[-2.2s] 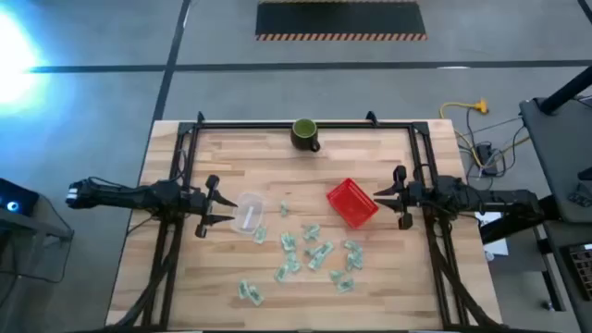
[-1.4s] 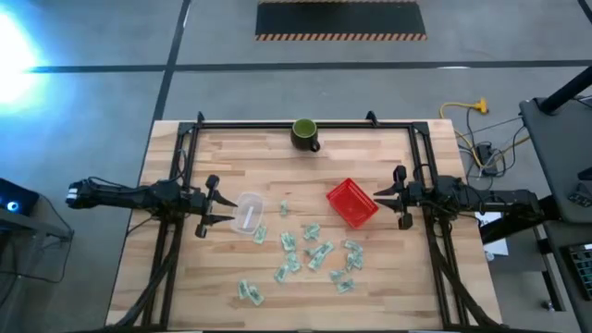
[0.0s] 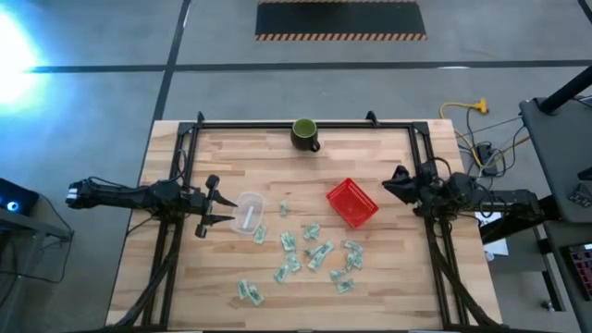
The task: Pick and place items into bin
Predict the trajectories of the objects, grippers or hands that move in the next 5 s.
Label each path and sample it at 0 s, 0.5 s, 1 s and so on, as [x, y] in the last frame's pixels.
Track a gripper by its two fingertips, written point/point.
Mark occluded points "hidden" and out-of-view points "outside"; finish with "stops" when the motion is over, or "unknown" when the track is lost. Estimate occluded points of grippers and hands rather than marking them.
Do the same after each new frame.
robot's left gripper: [238, 208]/[236, 218] [233, 199]/[230, 209] [201, 179]/[194, 189] [203, 177]/[196, 186] [244, 185]/[237, 193] [269, 198]/[263, 206] [265, 199]/[259, 207] [263, 203]/[258, 212] [259, 245]/[256, 253] [254, 274]/[252, 282] [245, 281]/[242, 291]
robot's right gripper: [384, 185]/[382, 183] [388, 168]/[387, 166] [384, 173]/[383, 171] [383, 172]/[382, 171] [391, 171]/[390, 169] [402, 175]/[400, 171] [381, 174]/[380, 170] [370, 182]/[368, 177] [357, 192]/[356, 188] [348, 197]/[347, 193] [345, 198]/[344, 194]

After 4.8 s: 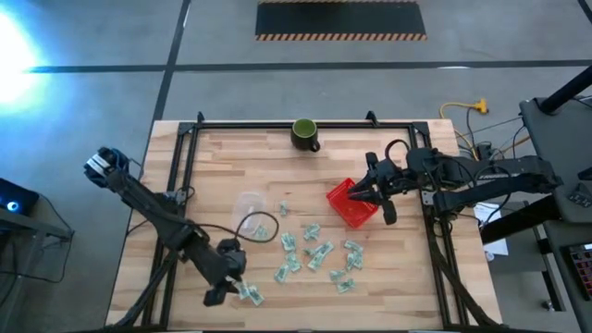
robot's left gripper: [242, 283]/[239, 292] [244, 280]/[239, 289] [245, 281]/[239, 289] [248, 281]/[240, 289] [250, 282]/[241, 294] [250, 284]/[241, 295] [247, 287]/[246, 290] [246, 281]/[246, 281] [251, 242]/[251, 242] [246, 212]/[246, 213] [252, 212]/[253, 215]

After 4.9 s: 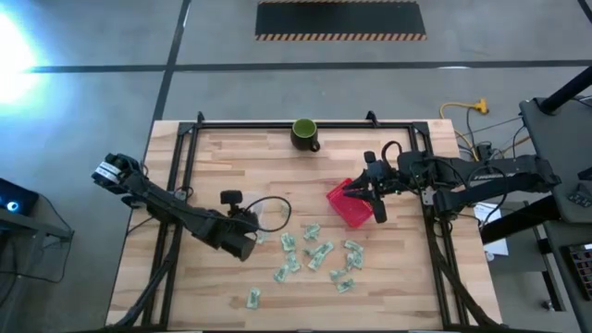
green candy packet: [345, 286] [345, 286] [345, 286] [345, 286] [345, 286] [345, 286] [345, 286] [346, 286] [352, 274] [362, 254] [358, 210]
robot's right gripper: [343, 194]/[342, 190] [342, 214]/[341, 210] [360, 253]/[360, 249] [359, 281]/[358, 277] [355, 290]/[353, 281] [351, 292]/[348, 279] [351, 290]/[348, 278] [350, 288]/[349, 281] [350, 286]/[350, 286] [355, 256]/[355, 256] [365, 211]/[365, 211]

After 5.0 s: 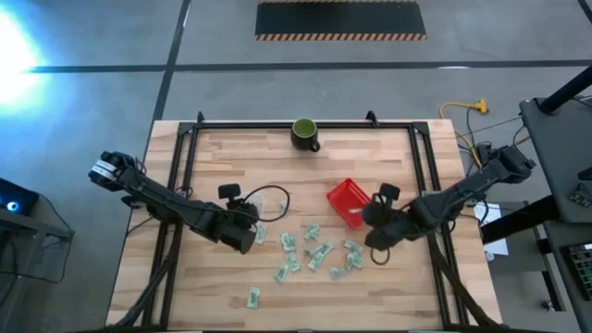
green candy packet: [358, 210] [352, 195] [339, 203] stops
robot's left gripper: [252, 204]/[254, 211] [254, 205]/[256, 211] [255, 207]/[257, 213] [259, 227]/[259, 233] [265, 257]/[264, 264] [282, 268]/[283, 274] [277, 268]/[280, 273] stops
robot's right gripper: [365, 211]/[365, 211] [360, 197]/[360, 197] [355, 200]/[357, 196] [351, 208]/[353, 202] [353, 215]/[353, 211] [353, 224]/[353, 219] [355, 228]/[355, 223] stops

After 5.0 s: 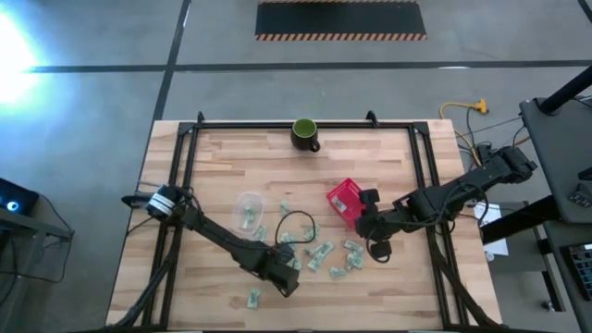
robot's left gripper: [277, 271]/[281, 276] [269, 264]/[273, 269] [272, 271]/[277, 277] [271, 266]/[282, 280] [268, 262]/[278, 275] [270, 264]/[281, 277] stops

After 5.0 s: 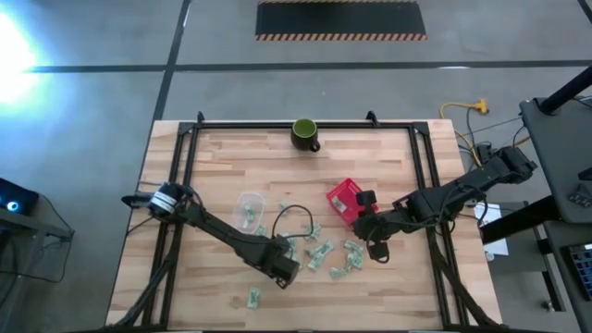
robot's left gripper: [272, 266]/[274, 268] [275, 262]/[277, 265] [289, 269]/[290, 271] [290, 268]/[291, 271] [277, 260]/[282, 270] [272, 263]/[277, 276] [269, 266]/[273, 279] [267, 268]/[270, 275] [270, 271]/[271, 273] [277, 265]/[277, 265] [270, 224]/[270, 224]

